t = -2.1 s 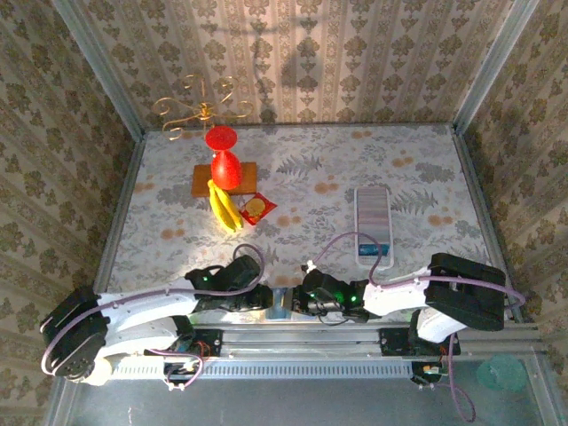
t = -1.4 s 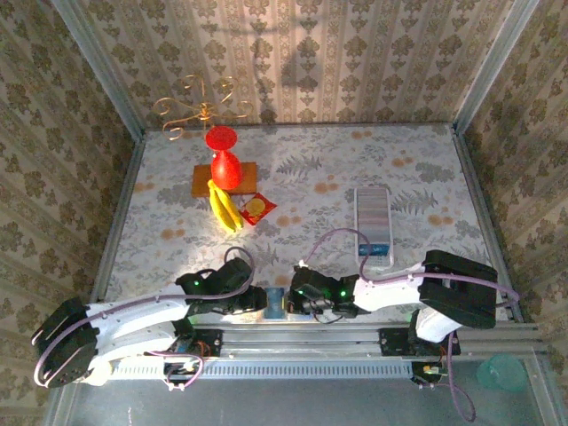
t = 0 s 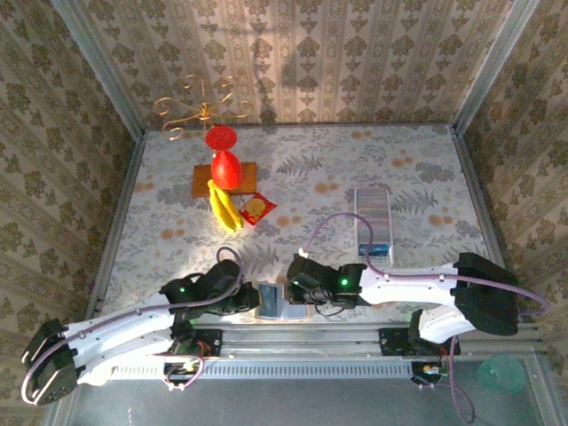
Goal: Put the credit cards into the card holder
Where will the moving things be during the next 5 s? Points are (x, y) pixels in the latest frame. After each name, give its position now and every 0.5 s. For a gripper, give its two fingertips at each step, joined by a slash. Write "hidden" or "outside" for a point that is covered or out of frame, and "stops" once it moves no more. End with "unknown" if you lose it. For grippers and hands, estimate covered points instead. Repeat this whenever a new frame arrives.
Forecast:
beige card holder: (281, 301) (280, 300) (280, 298) (280, 296) (281, 296) (281, 296) (287, 294) (291, 292) stops
robot's left gripper: (258, 299)/(259, 299) (257, 297)/(257, 297) (257, 295)/(257, 295) (257, 294)/(258, 294) (258, 293)/(259, 293) (259, 292)/(260, 292) (267, 286)/(277, 284) (297, 288)/(307, 288) (291, 286)/(293, 286) (277, 295)/(277, 295) (282, 295)/(283, 295)
robot's right gripper: (288, 292)/(292, 292) (311, 299)/(320, 298) (335, 272)/(351, 276) (318, 290)/(330, 292) (315, 289)/(318, 289) (317, 291)/(319, 291) (317, 292)/(317, 292) (321, 293)/(321, 293) (323, 292)/(323, 292) (323, 292)/(323, 292) (315, 287)/(315, 287)

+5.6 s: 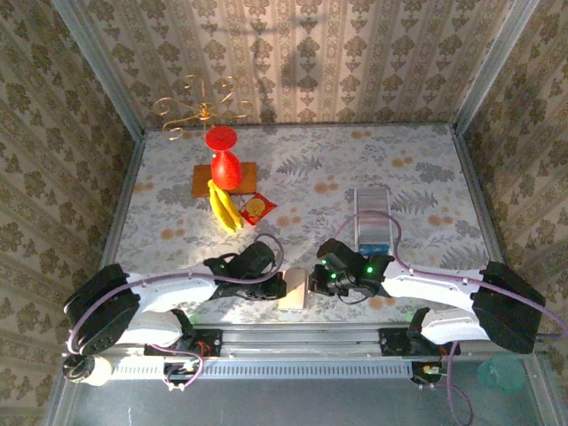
robot's left gripper: (286, 291)/(286, 291) (288, 293)/(288, 293) (288, 293)/(288, 293) (288, 293)/(288, 293) (287, 293)/(287, 293) (287, 293)/(287, 293) (286, 293)/(286, 293) (286, 293)/(286, 293) (286, 293)/(286, 293) (285, 293)/(285, 293) (266, 281)/(273, 280)
robot's right gripper: (311, 286)/(311, 286) (305, 285)/(305, 285) (300, 288)/(300, 288) (301, 290)/(301, 290) (301, 289)/(301, 289) (306, 286)/(306, 286) (303, 286)/(303, 286) (301, 287)/(301, 287) (298, 288)/(298, 288) stops

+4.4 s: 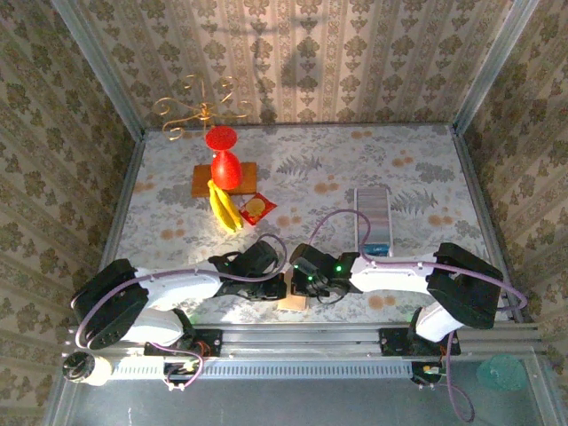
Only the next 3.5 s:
robot's left gripper: (285, 293)/(285, 293) (274, 285)/(276, 285) (223, 264)/(250, 260) (155, 233)/(191, 222) (129, 247)/(160, 230) (151, 224)/(182, 214) (168, 207)/(198, 204) (168, 204)/(199, 201)
robot's right gripper: (296, 290)/(296, 290) (296, 290)/(296, 290) (283, 270)/(303, 267) (352, 197)/(382, 199) (388, 211)/(420, 212) (376, 203)/(406, 201) stops

